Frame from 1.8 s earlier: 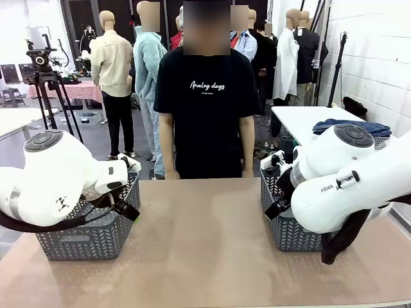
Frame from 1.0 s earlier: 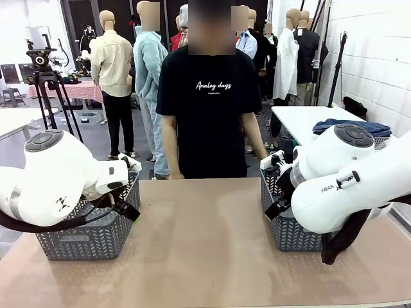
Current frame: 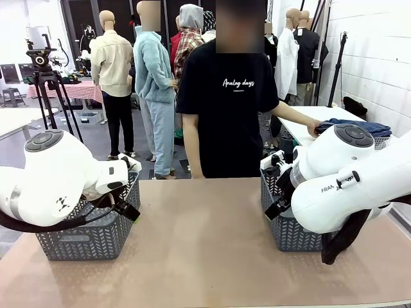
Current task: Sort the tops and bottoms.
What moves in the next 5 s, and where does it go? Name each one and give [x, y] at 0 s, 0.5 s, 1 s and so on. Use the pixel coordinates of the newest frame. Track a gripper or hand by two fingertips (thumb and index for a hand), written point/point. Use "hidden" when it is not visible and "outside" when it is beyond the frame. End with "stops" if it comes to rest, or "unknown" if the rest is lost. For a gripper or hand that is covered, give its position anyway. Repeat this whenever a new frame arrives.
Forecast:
white plastic basket: [353, 136] hidden hidden hidden [254, 135] [203, 132] [189, 136] [187, 145] [178, 153] [170, 161] [197, 104]
black garment: hidden hidden hidden hidden hidden [181, 118] [198, 133] [207, 157] [203, 182] [199, 207] [198, 212]
dark blue denim garment: [353, 128] hidden hidden hidden [251, 122] [209, 120] [209, 143] [214, 173] [206, 197] [198, 220] [196, 225]
hand on the left: [205, 185]/[201, 193] [209, 185]/[205, 193] [215, 185]/[211, 193] [219, 160]/[223, 174] [222, 135]/[236, 156] outside [175, 109]/[173, 119] [174, 109]/[170, 120] [172, 109]/[166, 120] [171, 109]/[161, 121] [168, 76]/[170, 88]
hand on the right: [325, 124]/[319, 137] outside [308, 112]/[311, 122] [298, 111]/[299, 123] [288, 110]/[286, 124] [237, 96]/[233, 115] [215, 110]/[208, 123] [213, 138]/[207, 146] [213, 157]/[211, 164] [213, 175]/[215, 182] [238, 119]/[239, 150]
robot's left gripper: [136, 220]/[117, 208] [136, 215]/[116, 203] [114, 177]/[91, 165] [103, 159]/[80, 146] [108, 164]/[85, 151] stops
robot's right gripper: [289, 203]/[268, 217] [292, 185]/[271, 200] [299, 150]/[275, 163] [316, 148]/[292, 157] [317, 152]/[293, 162] stops

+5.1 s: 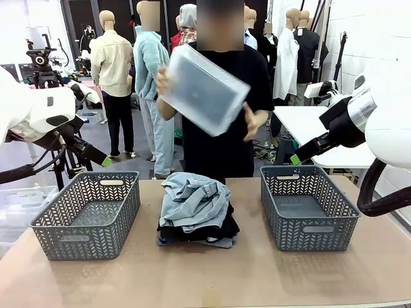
white plastic basket: [204, 90] [280, 119] [334, 127] [338, 129] stops
hand on the left: [167, 68]/[172, 80] [248, 120]/[253, 132] [234, 175]/[228, 177] [217, 177]/[211, 183] [208, 175]/[203, 184] [202, 172]/[197, 180] [199, 168]/[197, 176] outside outside outside outside
hand on the right: [245, 104]/[245, 141] [299, 119]/[294, 132] [314, 120]/[310, 133] [311, 122]/[307, 134] [290, 145]/[292, 152] [274, 162]/[279, 169] [267, 165]/[269, 173] outside outside outside outside
robot's left gripper: [107, 163]/[84, 150] [107, 163]/[84, 150] [107, 163]/[84, 150] [107, 163]/[84, 150] [107, 163]/[84, 150] [107, 163]/[84, 150] [107, 163]/[84, 150] [132, 166]/[110, 153] [177, 183]/[157, 170] [190, 204]/[174, 186] [198, 207]/[184, 189]

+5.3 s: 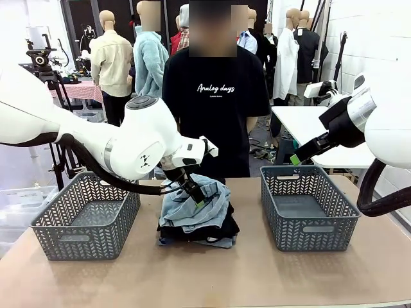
light blue denim shorts: [195, 203] [195, 203] [195, 203] [195, 203] [195, 203] [193, 179] [189, 149] [185, 126] [182, 132] stops
robot's left gripper: [200, 204]/[186, 187] [202, 204]/[188, 188] [199, 201]/[191, 192] [198, 194]/[196, 193] [197, 195]/[196, 194] [190, 148]/[189, 147] [187, 95]/[186, 93] [184, 74]/[183, 73] [185, 80]/[183, 78] stops

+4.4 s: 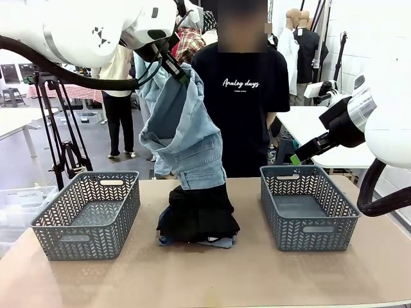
light blue denim shorts: [185, 130] [185, 131] [184, 131] [184, 131] [183, 131] [184, 131] [186, 130] [220, 121] [263, 108] [253, 119] [301, 164]
hand on the right: outside outside [320, 112]/[326, 124] [302, 120]/[308, 136] [297, 122]/[302, 140] [296, 123]/[302, 141] [296, 123]/[302, 141] [300, 123]/[306, 141] [306, 124]/[310, 141] [306, 125]/[311, 143] outside
robot's left gripper: [185, 79]/[183, 78] [185, 79]/[183, 78] [185, 79]/[183, 78] [185, 79]/[183, 78] [185, 79]/[183, 78] [185, 79]/[183, 78] [186, 80]/[185, 78] [248, 47]/[247, 46] [261, 46]/[260, 45] [281, 66]/[279, 65] [303, 105]/[302, 104]
robot's right gripper: [318, 151]/[294, 161] [318, 151]/[294, 161] [318, 151]/[294, 161] [318, 151]/[294, 161] [318, 151]/[294, 161] [337, 144]/[311, 153] [393, 137]/[364, 138] stops

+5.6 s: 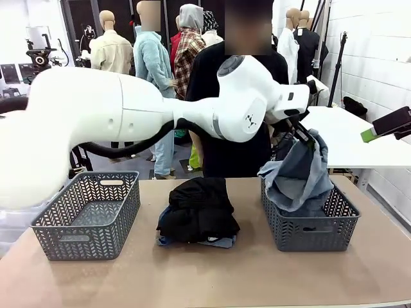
light blue denim shorts: [299, 183] [300, 188] [300, 193] stops
robot's left gripper: [313, 143]/[312, 142] [307, 160]/[306, 159] [308, 175]/[301, 168] [313, 171]/[299, 157] [313, 176]/[298, 160] stops

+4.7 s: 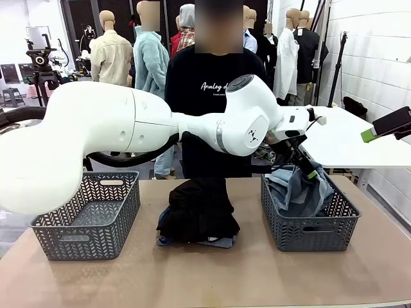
robot's left gripper: [313, 175]/[298, 160] [313, 175]/[298, 160] [302, 164]/[286, 147] [216, 149]/[203, 127] [176, 161]/[160, 141] [155, 156]/[135, 137] stops
robot's right gripper: [395, 136]/[365, 138] [395, 136]/[365, 138] [395, 136]/[365, 138] [395, 136]/[365, 138] [395, 136]/[365, 138] [395, 136]/[365, 138] [351, 141]/[327, 143] [268, 150]/[251, 152] [269, 148]/[252, 150] [232, 165]/[215, 168] [216, 175]/[199, 181]

